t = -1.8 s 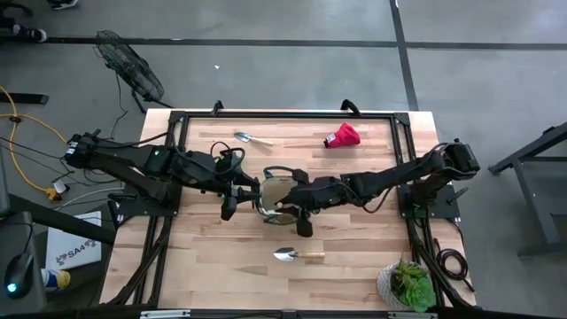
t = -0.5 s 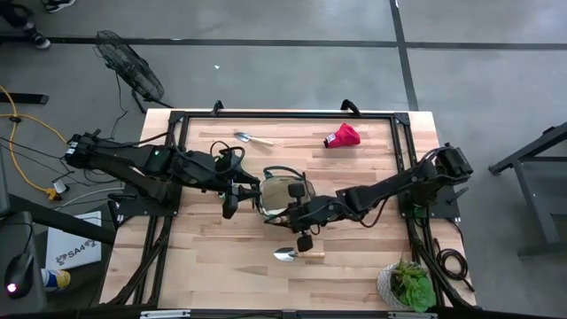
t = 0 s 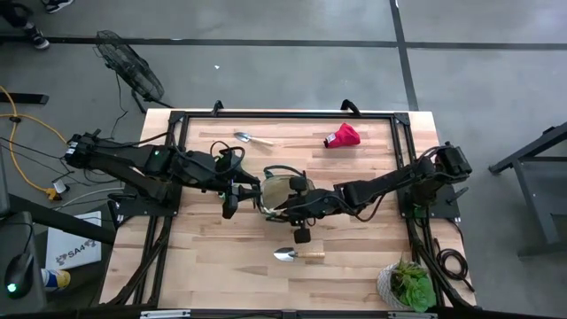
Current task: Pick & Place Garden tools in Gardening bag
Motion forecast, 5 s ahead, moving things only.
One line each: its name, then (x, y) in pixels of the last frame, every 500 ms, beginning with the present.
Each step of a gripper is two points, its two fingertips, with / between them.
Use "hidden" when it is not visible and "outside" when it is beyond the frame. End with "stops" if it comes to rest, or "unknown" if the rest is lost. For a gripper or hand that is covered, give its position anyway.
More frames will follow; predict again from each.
robot's left gripper: (260, 182)/(262, 193) (260, 182)/(262, 193) (260, 183)/(261, 193) (260, 183)/(261, 194) (260, 183)/(261, 193) (260, 182)/(261, 193) (260, 182)/(261, 193) (259, 182)/(261, 193) (259, 183)/(260, 193) (257, 179)/(259, 190) (250, 175)/(252, 186)
robot's right gripper: (275, 217)/(274, 211) (277, 217)/(277, 209) (282, 219)/(283, 203) (284, 223)/(284, 211) (280, 221)/(280, 221) (279, 221)/(279, 221) (282, 207)/(282, 207) (288, 194)/(288, 194) (305, 196)/(305, 196) (317, 202)/(323, 197) (313, 219)/(322, 216)

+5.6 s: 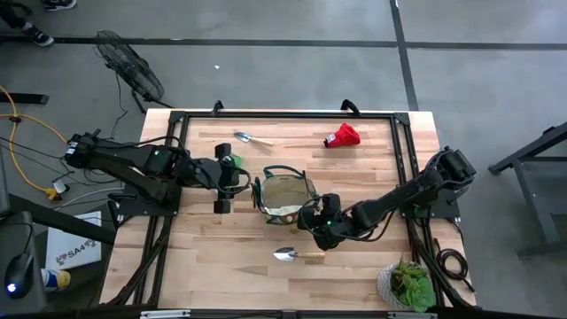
canvas gardening bag with green trim: (284, 196) (284, 196) (285, 196) (286, 197) (292, 199) (300, 196) (303, 186) (302, 177) stops
robot's left gripper: (249, 173)/(249, 185) (245, 176)/(245, 188) (244, 176)/(243, 188) (244, 176)/(243, 188) (245, 178)/(244, 190) (250, 181)/(249, 193) (251, 180)/(251, 192) (251, 179)/(252, 191) (250, 174)/(253, 185) (248, 168)/(252, 178) (233, 162)/(239, 170)
robot's right gripper: (301, 217)/(309, 218) (301, 214)/(309, 216) (304, 213)/(312, 216) (308, 214)/(310, 214) (323, 210)/(323, 210) (333, 190)/(333, 190) (331, 170)/(331, 170) (323, 155)/(323, 155) (320, 161)/(323, 156) (315, 171)/(321, 161) (320, 157)/(328, 148)

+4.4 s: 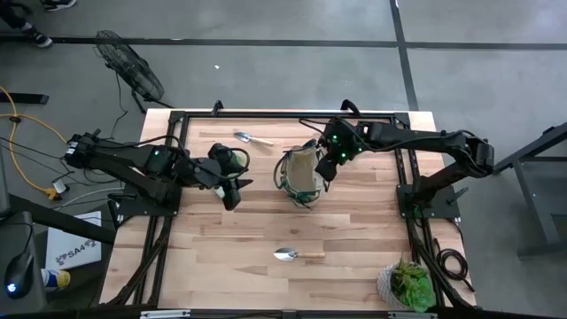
green spray bottle: (228, 175) (228, 175) (228, 175) (228, 175) (228, 175) (228, 175) (228, 175) (229, 175) (231, 178) (249, 160) (270, 146)
robot's left gripper: (249, 169)/(253, 180) (235, 163)/(241, 172) (218, 155)/(227, 161) (210, 167)/(226, 173) (212, 170)/(228, 177) (215, 173)/(229, 181) (217, 176)/(230, 184) (218, 178)/(226, 183) (221, 180)/(226, 183) (246, 166)/(250, 169) (266, 151)/(270, 154)
robot's right gripper: (315, 170)/(321, 160) (318, 162)/(325, 152) (331, 143)/(339, 133) (334, 141)/(342, 132) (335, 143)/(343, 134) (336, 140)/(345, 131) (336, 138)/(346, 130) (336, 137)/(346, 129) (336, 138)/(346, 130) (335, 142)/(344, 134) (334, 145)/(343, 136)

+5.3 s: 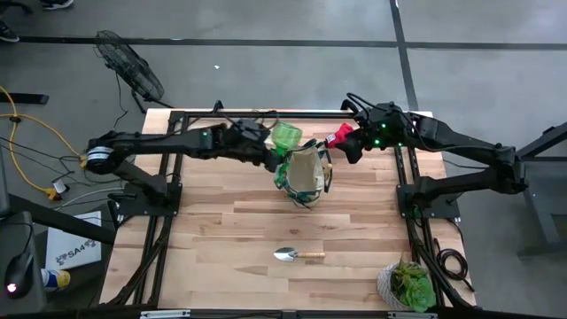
green spray bottle: (284, 147) (291, 155) (297, 164) (302, 170) (303, 168) (303, 167) (303, 172) (304, 176) stops
robot's left gripper: (281, 157)/(285, 159) (296, 173)/(301, 173) (293, 187)/(298, 184) (297, 183)/(303, 179) (297, 177)/(304, 173) (297, 176)/(304, 172) (295, 175)/(305, 170) (295, 167)/(303, 163) (293, 161)/(296, 163) (264, 156)/(266, 158) (256, 156)/(257, 158)
robot's right gripper: (334, 145)/(343, 136) (334, 145)/(343, 136) (335, 144)/(344, 135) (335, 144)/(344, 135) (335, 144)/(344, 135) (335, 144)/(344, 135) (335, 144)/(344, 135) (333, 162)/(338, 152) (318, 188)/(326, 174) (308, 203)/(318, 191) (305, 200)/(317, 187)

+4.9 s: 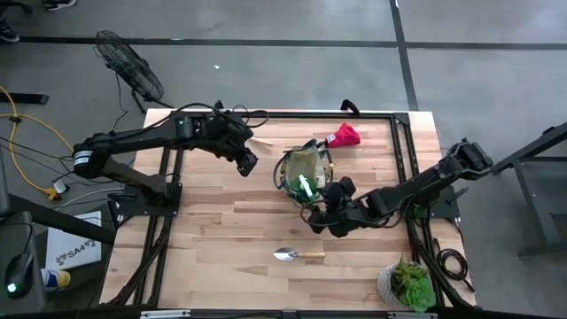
canvas gardening bag with green trim: (304, 174) (304, 174) (302, 175) (296, 178) (295, 179) (291, 180) stops
green spray bottle: (304, 180) (304, 180) (301, 181) (296, 183) (294, 184) (292, 184) (287, 180) (286, 181) (285, 185) stops
robot's right gripper: (306, 202)/(317, 189) (307, 198)/(313, 191) (308, 196)/(311, 193) (306, 196)/(308, 194) (306, 184)/(308, 182) (303, 177)/(305, 176) (300, 169)/(302, 168) (300, 178)/(301, 176) (297, 182)/(298, 180) stops

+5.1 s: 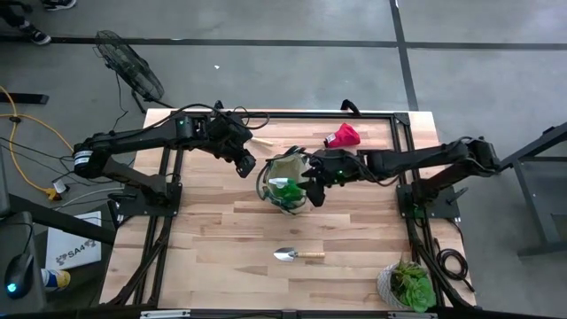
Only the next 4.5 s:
red gardening gloves: (343, 136) hidden hidden (343, 136) (342, 137) (339, 139) (334, 141) (331, 118) (315, 127) (299, 147)
robot's right gripper: (297, 185)/(301, 176) (312, 141)/(321, 136) (333, 126)/(344, 127) (330, 134)/(340, 138) (336, 129)/(344, 136) (333, 139)/(342, 146) (335, 145)/(336, 145) (332, 125)/(332, 125) (315, 130)/(315, 129) (298, 154)/(298, 154)

